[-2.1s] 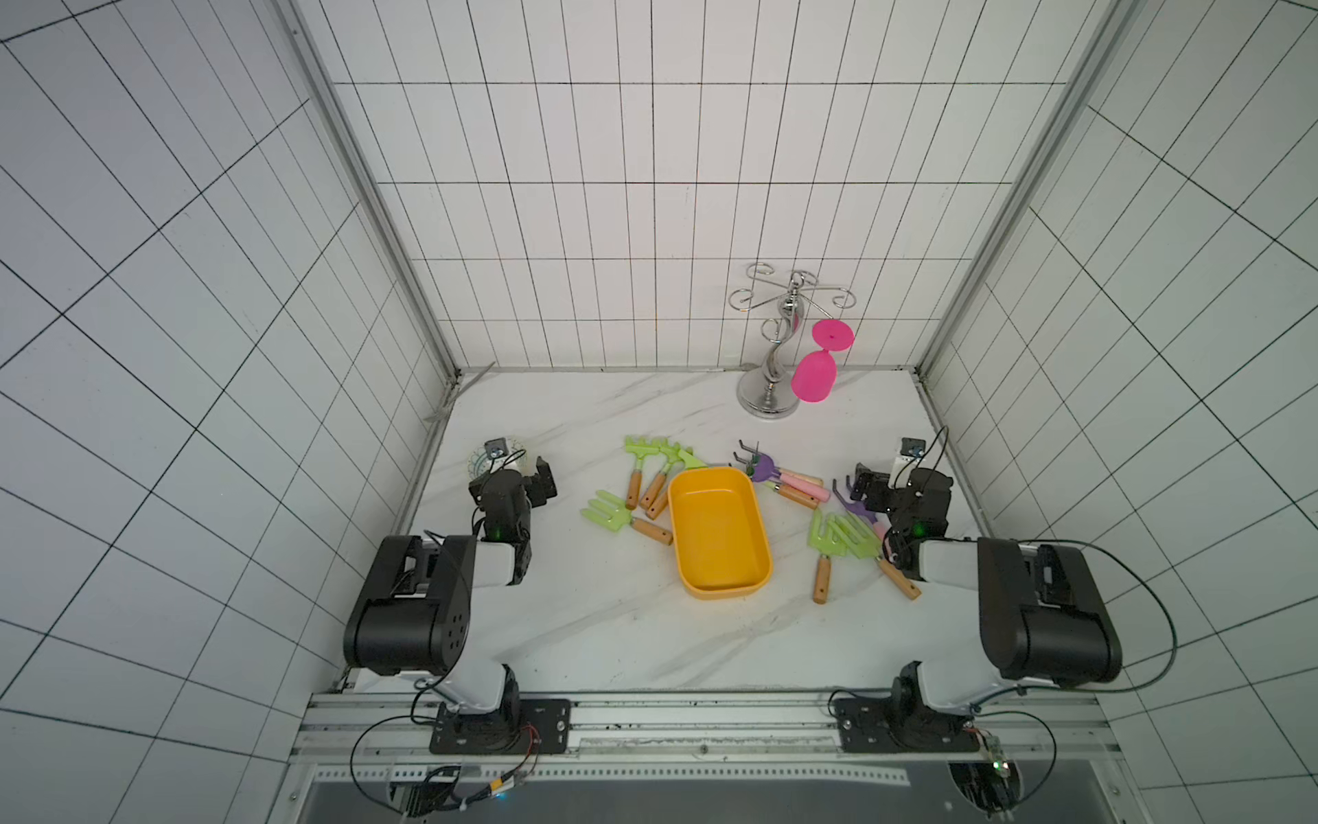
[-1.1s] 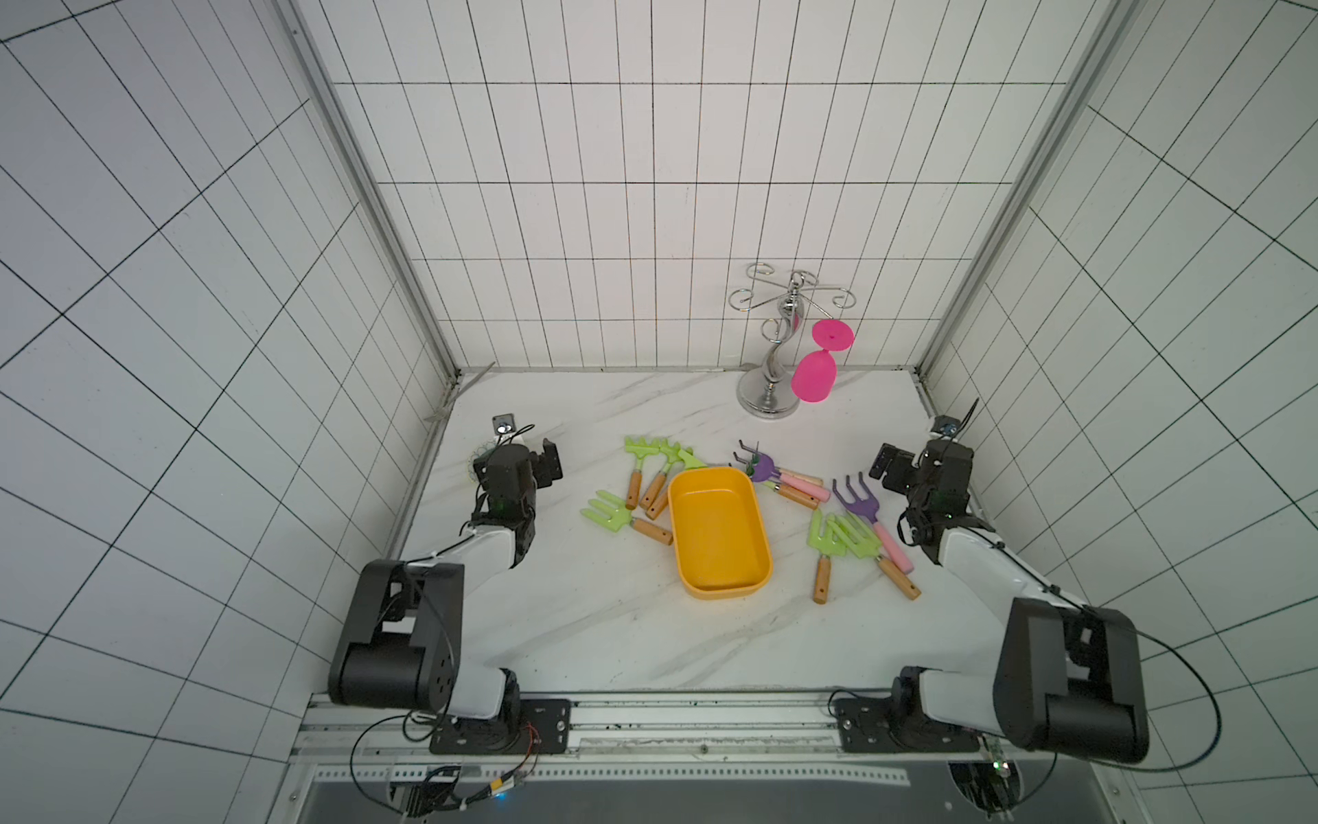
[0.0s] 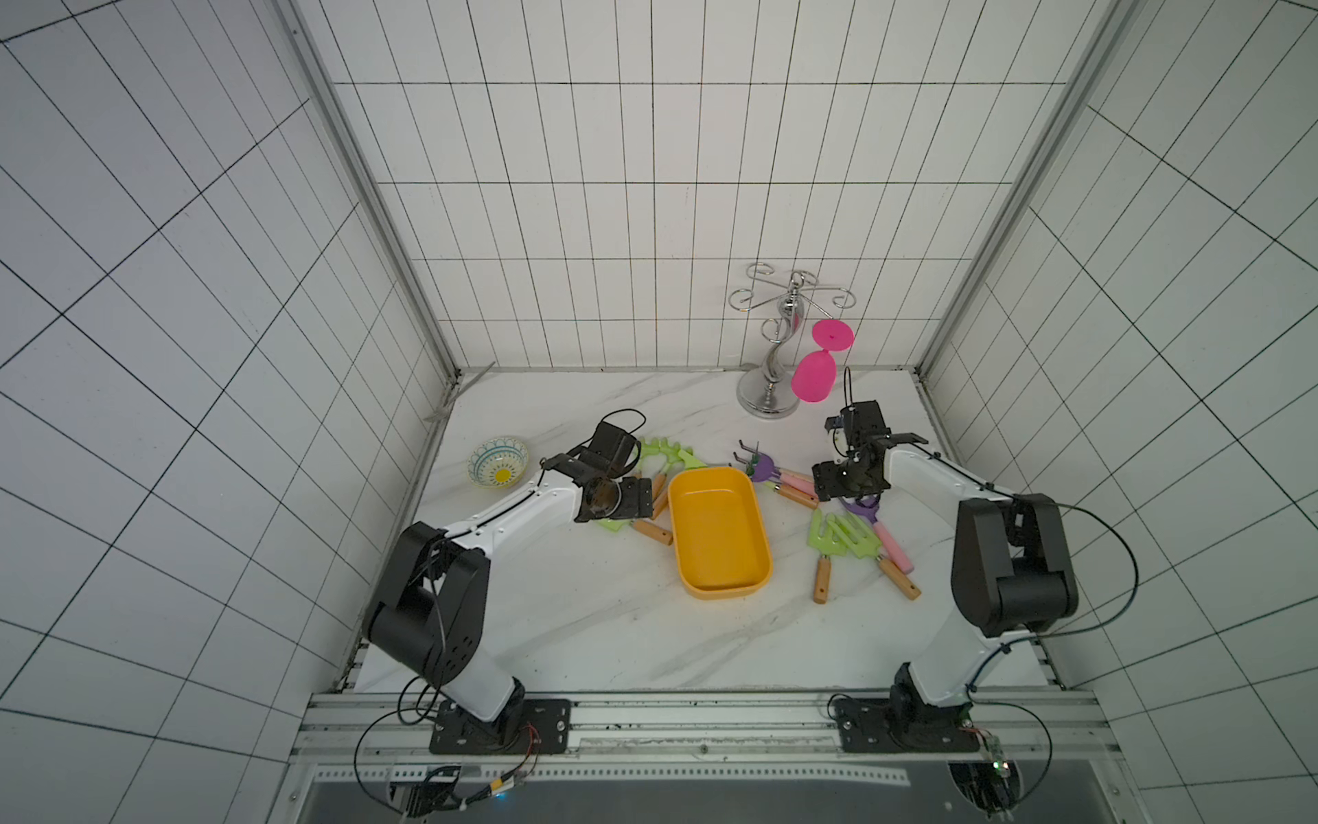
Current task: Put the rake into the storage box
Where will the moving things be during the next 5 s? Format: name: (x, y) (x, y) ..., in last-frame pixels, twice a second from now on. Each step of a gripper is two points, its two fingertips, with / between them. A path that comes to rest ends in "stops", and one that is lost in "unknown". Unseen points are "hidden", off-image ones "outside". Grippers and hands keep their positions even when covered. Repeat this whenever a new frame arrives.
purple rake with pink handle: (781, 472) (781, 472) (770, 466) (773, 457) (775, 448) (755, 449) (716, 476) (711, 511) (709, 526) (707, 538) (708, 538)
small light green garden tool: (785, 488) (785, 488) (770, 480) (765, 477) (761, 474) (758, 472) hidden (758, 472) stops
robot's right gripper: (816, 489)/(850, 484) (801, 483)/(830, 474) (797, 489)/(817, 482) (786, 505)/(801, 498) (791, 478)/(803, 475) (766, 491)/(779, 487) (722, 530)/(736, 527) (724, 564)/(738, 561) (718, 577)/(732, 573) (699, 571)/(741, 554) (791, 510)/(834, 503)

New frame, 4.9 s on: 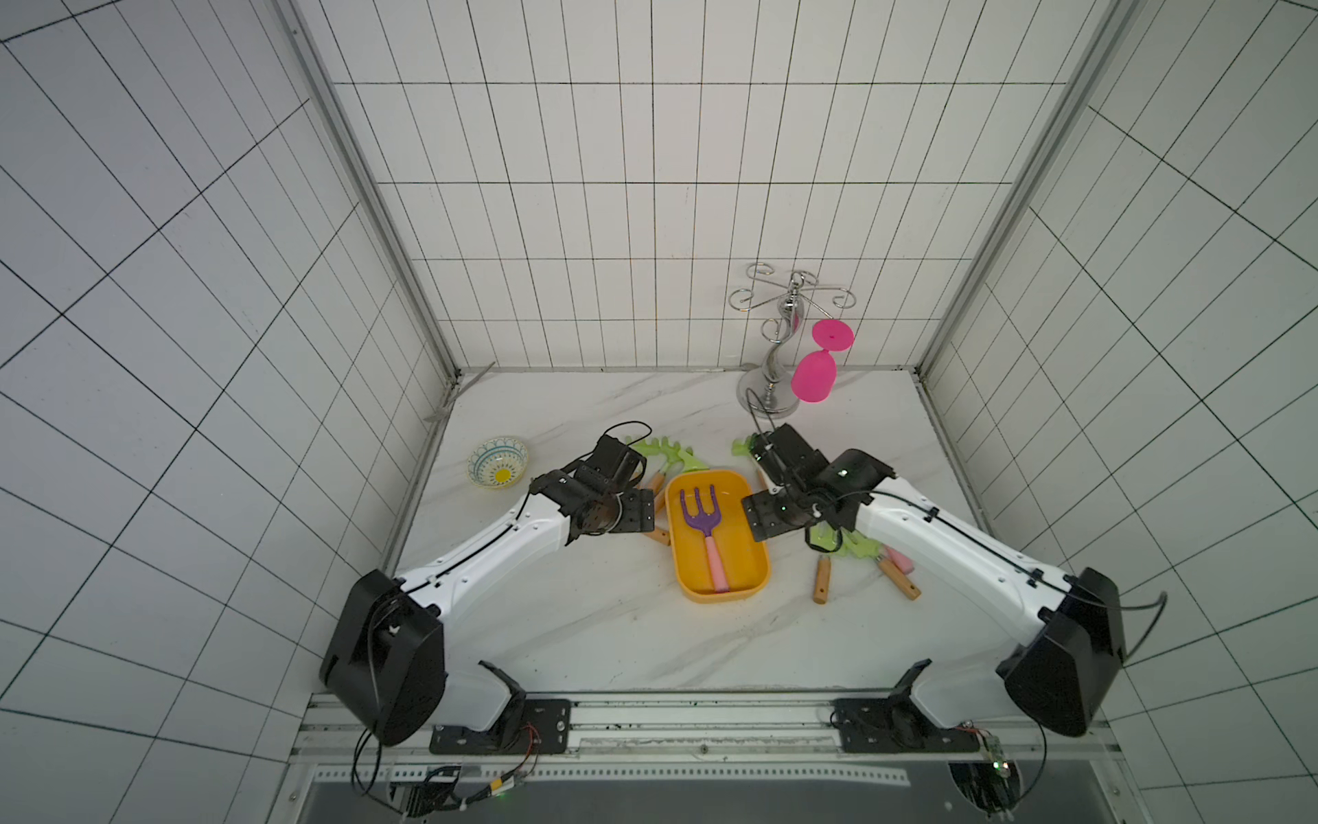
purple rake with pink handle: (873, 523) (873, 523) (873, 523) (877, 520) (884, 518) (874, 506) (805, 460) (774, 456) (763, 467) (754, 480) (740, 502)
robot's left gripper: (601, 516)/(649, 513) (626, 513)/(672, 517) (627, 512)/(673, 517) (626, 512)/(672, 517) (627, 516)/(673, 521) (628, 515)/(673, 520) (678, 501)/(721, 513) (718, 527)/(754, 538) (740, 516)/(766, 525) (750, 522)/(760, 525) (742, 544)/(750, 545)
robot's right gripper: (751, 520)/(795, 507) (865, 526)/(904, 531) (875, 538)/(907, 543) (874, 525)/(903, 529) (885, 524)/(904, 528) (887, 522)/(896, 525) (821, 456)/(831, 457) (763, 464)/(773, 466) (750, 477)/(760, 478) (744, 483)/(754, 484) (731, 497)/(773, 496)

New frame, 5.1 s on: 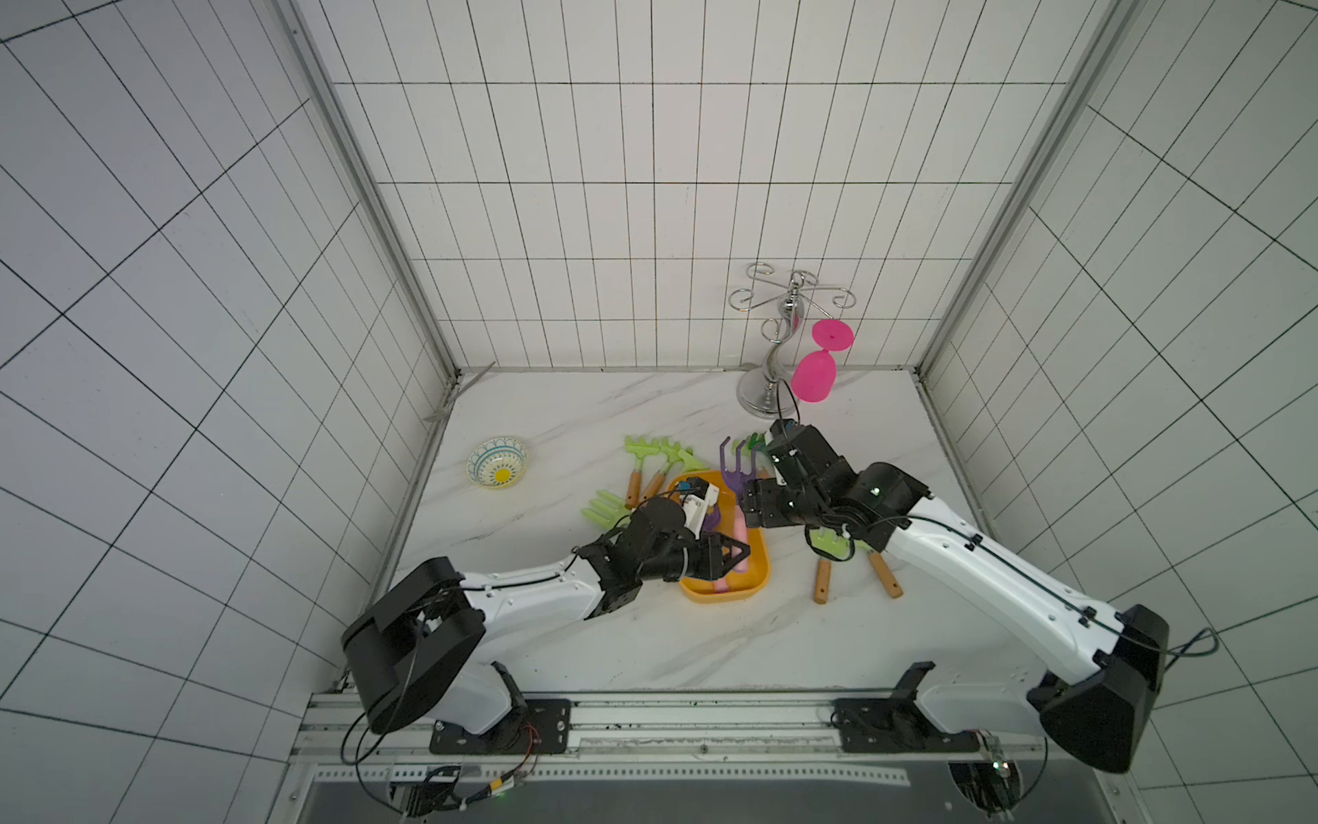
purple rake with pink handle: (737, 507) (735, 515) (733, 523) (731, 531) (728, 540) (725, 548) (725, 548) (728, 548) (734, 542) (737, 527) (737, 527)
robot's left gripper: (740, 549)/(748, 550) (741, 554)/(748, 551) (747, 560)/(752, 554) (744, 573)/(751, 564) (726, 580)/(750, 563) (688, 535)/(727, 531) (647, 531)/(681, 537) (658, 533)/(675, 536) (684, 515)/(690, 515) (683, 501)/(690, 500) (683, 472)/(706, 470)
robot's right gripper: (741, 501)/(787, 497) (833, 509)/(892, 508) (839, 528)/(896, 530) (832, 537)/(888, 539) (833, 539)/(888, 543) (821, 537)/(874, 539) (810, 501)/(859, 501) (798, 471)/(844, 470) (812, 472)/(857, 473) (845, 525)/(895, 529) (861, 545)/(904, 551)

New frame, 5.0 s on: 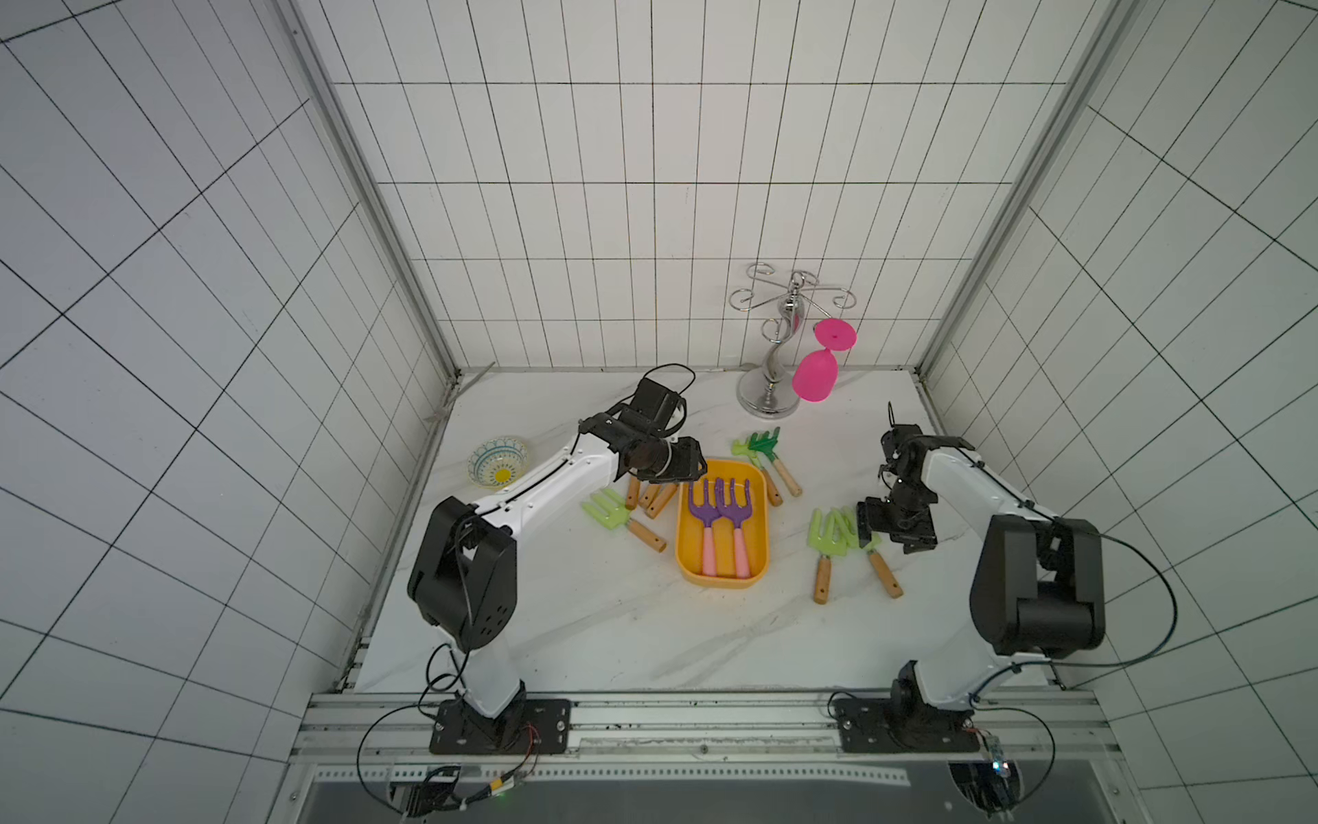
light green fork rake with wooden handle: (869, 550) (869, 550) (871, 550) (865, 517) (818, 453) (766, 462) (748, 465) (731, 476) (711, 509) (707, 519) (706, 522)
robot's left gripper: (683, 472)/(706, 470) (672, 463)/(694, 460) (666, 461)/(689, 457) (671, 461)/(694, 458) (722, 496)/(739, 496) (745, 513)/(757, 519) (756, 519)/(760, 522) (731, 515)/(741, 517) (705, 537)/(717, 537) (703, 555)/(715, 556) (699, 552)/(720, 553)
robot's right gripper: (861, 545)/(904, 551) (870, 570)/(901, 572) (870, 568)/(888, 568) (867, 535)/(879, 535) (803, 475)/(812, 478) (753, 486)/(757, 487) (740, 492)/(743, 493) (791, 477)/(820, 485) (828, 487)/(868, 500) (830, 501)/(871, 514) (831, 530)/(871, 546)

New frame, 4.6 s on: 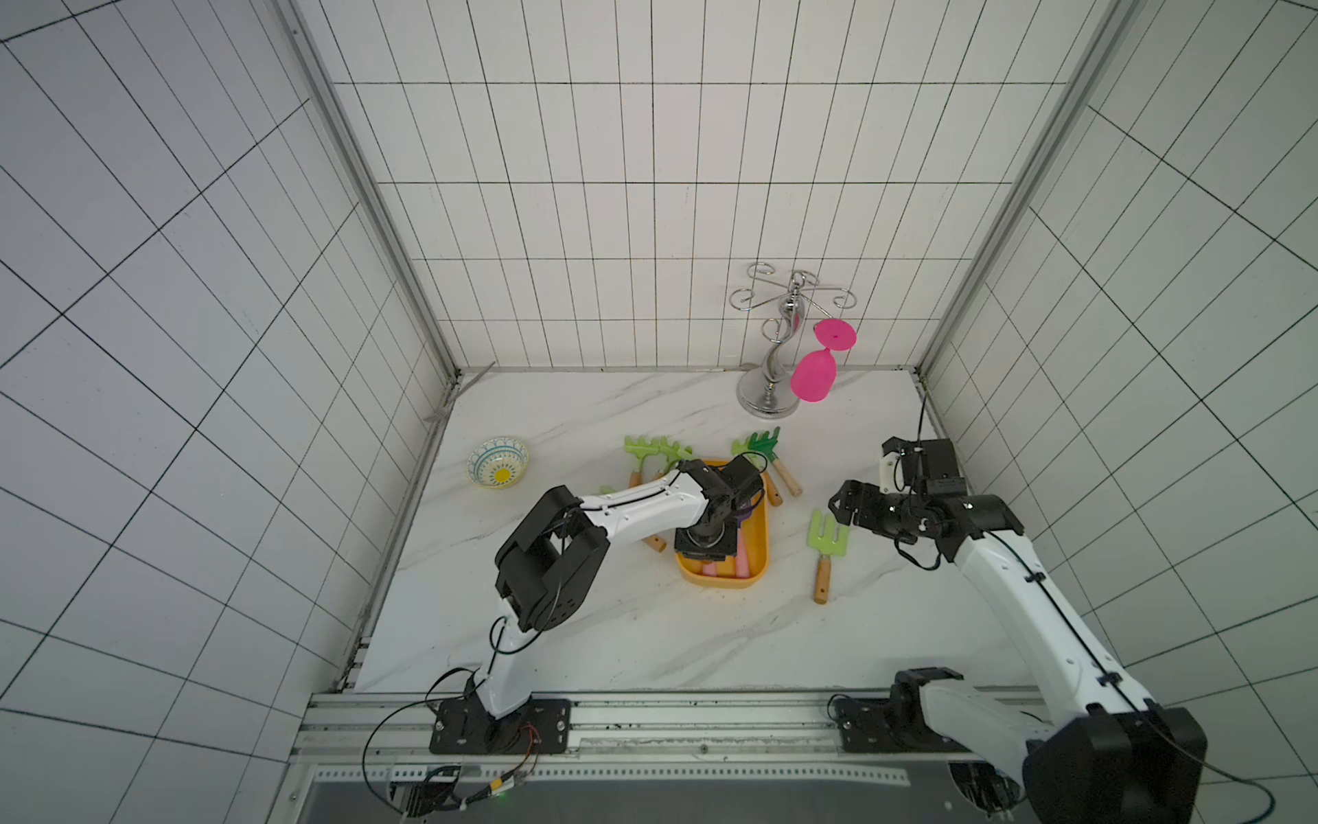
light green fork rake with wooden handle: (824, 556) (824, 556) (824, 556) (825, 557) (827, 553) (816, 517) (783, 459) (768, 447) (752, 452) (734, 481) (727, 521)
robot's left gripper: (703, 556)/(714, 557) (699, 551)/(721, 552) (712, 511)/(743, 513) (690, 505)/(722, 508) (680, 509)/(712, 512) (681, 505)/(712, 501) (755, 495)/(766, 493) (773, 498)/(778, 498) (765, 493)/(770, 492) (728, 533)/(739, 533) (714, 551)/(725, 551)
robot's right gripper: (830, 504)/(871, 517) (828, 533)/(868, 549) (812, 553)/(850, 565) (807, 565)/(835, 573) (819, 570)/(832, 574) (813, 524)/(825, 527) (769, 473)/(775, 474) (760, 463)/(762, 463) (761, 474)/(785, 473) (830, 491)/(883, 504) (830, 513)/(883, 528)

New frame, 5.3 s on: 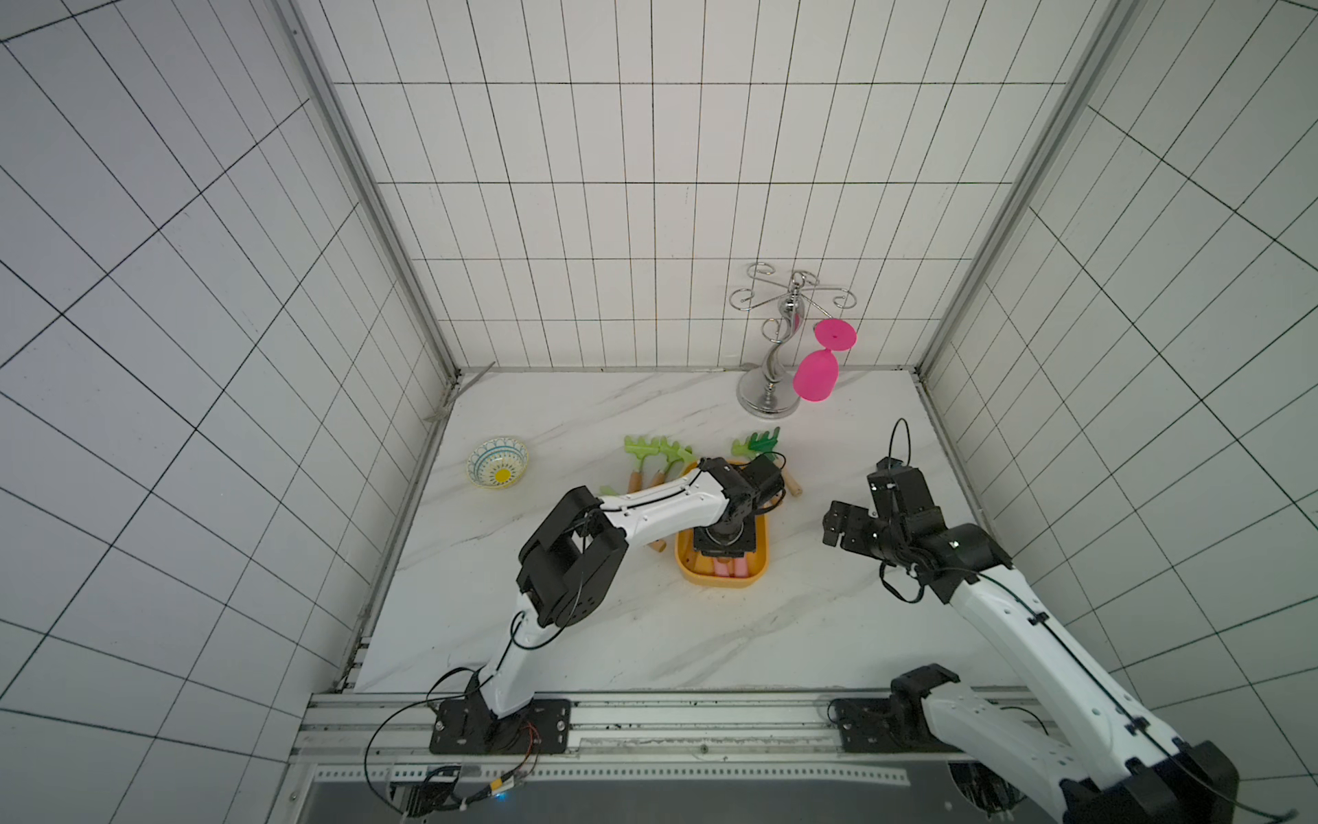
light green fork rake with wooden handle: (626, 521) (626, 521) (626, 521) (626, 521) (621, 525) (615, 530) (609, 535) (622, 509) (692, 496) (708, 509) (708, 519)
robot's left gripper: (720, 553)/(731, 554) (719, 557)/(748, 559) (710, 506)/(750, 505) (620, 521)/(649, 500) (628, 539)/(651, 519) (630, 533)/(641, 523) (615, 546)/(623, 539) (610, 519)/(620, 515) (706, 498)/(717, 499) (710, 518)/(720, 520) (706, 527)/(716, 528)
robot's right gripper: (826, 520)/(879, 535) (822, 528)/(875, 542) (821, 531)/(874, 542) (806, 537)/(856, 544) stops

